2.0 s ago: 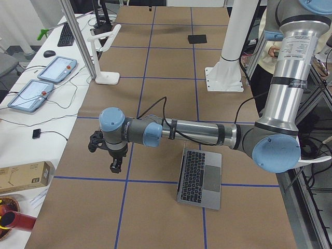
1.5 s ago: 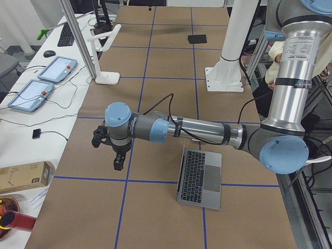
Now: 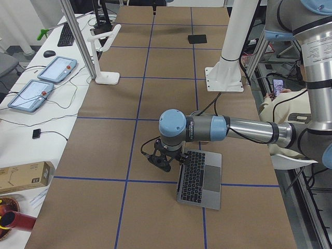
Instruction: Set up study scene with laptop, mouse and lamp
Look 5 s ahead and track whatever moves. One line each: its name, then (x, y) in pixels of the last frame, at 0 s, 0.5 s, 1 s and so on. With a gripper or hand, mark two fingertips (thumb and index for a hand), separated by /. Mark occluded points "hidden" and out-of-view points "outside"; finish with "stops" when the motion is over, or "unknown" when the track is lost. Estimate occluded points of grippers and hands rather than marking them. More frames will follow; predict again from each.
grey laptop: (199, 176) (199, 176) (199, 176) (199, 176) (199, 176) (199, 176) (195, 180) (183, 170) (164, 154) (146, 133) (143, 112)
hand on the left: (271, 95)/(273, 93) (276, 96)/(277, 94) (280, 97)/(281, 95) (285, 98)/(285, 95) (289, 100)/(290, 97) (291, 101)/(292, 97) (295, 102)/(296, 99) (297, 103)/(298, 99) outside (298, 102)/(300, 99) (298, 102)/(300, 99)
hand on the right: (283, 91)/(283, 89) (287, 93)/(286, 90) (292, 96)/(290, 91) (296, 99)/(295, 93) (300, 106)/(303, 96) (301, 106)/(305, 95) (304, 105)/(308, 96) outside (310, 105)/(312, 94) stops
robot's left gripper: (180, 164)/(163, 153) (184, 163)/(167, 155) (190, 163)/(172, 156) (191, 163)/(174, 156) (189, 163)/(172, 156) (186, 160)/(174, 156) (180, 156)/(179, 156) (172, 145)/(171, 144) (154, 127)/(153, 127) (135, 107)/(134, 106) (133, 82)/(132, 81)
robot's right gripper: (156, 15)/(155, 11) (156, 16)/(156, 12) (157, 16)/(157, 12) (157, 16)/(157, 12) (157, 16)/(157, 12) (157, 16)/(156, 12) (157, 16)/(156, 12) (157, 16)/(157, 13) (157, 18)/(157, 14) (159, 20)/(158, 16) (160, 21)/(160, 17)

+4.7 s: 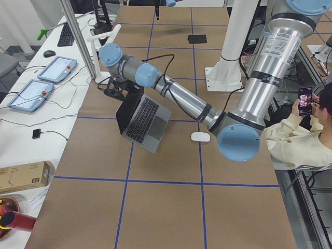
grey laptop: (142, 120) (144, 104) (144, 92) (143, 87) (142, 82) (141, 80) (140, 80) (138, 80) stops
robot's left gripper: (132, 94)/(131, 94) (133, 74)/(132, 74) (134, 66)/(133, 66) (133, 58)/(132, 58) (131, 57)/(130, 57) (131, 57)/(131, 57) (130, 60)/(129, 59) (129, 61)/(128, 61) (129, 62)/(127, 61) (135, 66)/(129, 62) (144, 67)/(133, 59)

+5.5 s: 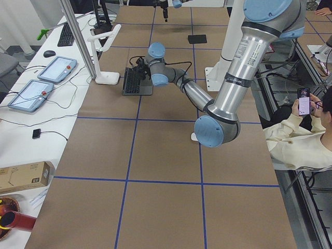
robot's left gripper: (149, 79)/(140, 69) (146, 89)/(139, 77) (145, 88)/(139, 75) (145, 88)/(139, 75) (145, 88)/(139, 75) (146, 87)/(139, 75) (146, 87)/(140, 74) stops
robot's right gripper: (168, 22)/(168, 19) (176, 22)/(177, 20) (179, 25)/(181, 23) (183, 28)/(183, 28) (186, 31)/(186, 30) (189, 35)/(188, 34) (191, 35)/(191, 34) (193, 37)/(192, 35) stops

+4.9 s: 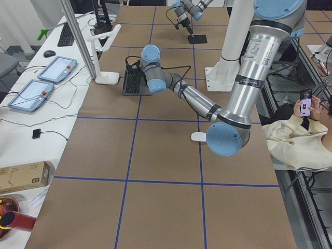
black mouse pad: (198, 39) (198, 40) (195, 38) (186, 35) (175, 37) (164, 39) (154, 41) (146, 42) (143, 39) (142, 35) (146, 53)
robot's left gripper: (146, 85)/(141, 72) (146, 85)/(141, 72) (148, 85)/(142, 72) (146, 87)/(140, 74) (145, 94)/(139, 80) (143, 108)/(139, 95) (143, 118)/(140, 104) stops
robot's right gripper: (195, 38)/(194, 37) (195, 39)/(195, 38) (192, 36)/(192, 36) (184, 31)/(184, 31) (169, 27)/(169, 27) (157, 31)/(157, 31) (154, 37)/(154, 37) (145, 38)/(145, 38) (140, 29)/(140, 29) (140, 26)/(140, 26) (140, 28)/(141, 24)

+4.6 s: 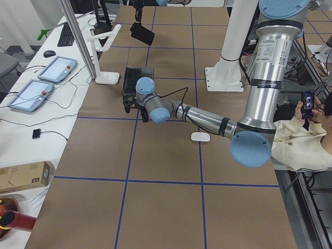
black mouse pad: (142, 34) (147, 57) stops
robot's left gripper: (144, 120)/(141, 106) (144, 120)/(141, 106) (144, 122)/(141, 108) (153, 136)/(150, 122) (166, 141)/(163, 128) (177, 141)/(175, 129) (189, 139)/(187, 127) (194, 142)/(193, 130) (198, 143)/(197, 131) (200, 142)/(200, 131) (201, 141)/(201, 133)
robot's right gripper: (140, 27)/(140, 26) (140, 28)/(141, 23) (143, 28)/(144, 22) (149, 26)/(149, 20) (153, 27)/(153, 20) (155, 28)/(155, 22) stops

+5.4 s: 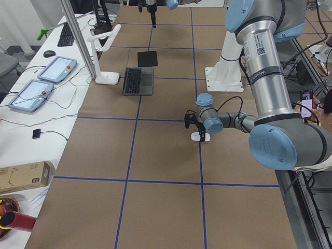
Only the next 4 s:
white computer mouse: (200, 137) (193, 122) (185, 107) (174, 89) (166, 74) (159, 61) (154, 52) (153, 54) (153, 55)
robot's left gripper: (201, 141)/(201, 134) (200, 133)/(200, 126) (186, 112)/(186, 105) (173, 90)/(173, 82) (167, 76)/(166, 68) (160, 65)/(159, 58) (155, 56)/(154, 50) (152, 57)/(151, 51) (154, 61)/(153, 55)

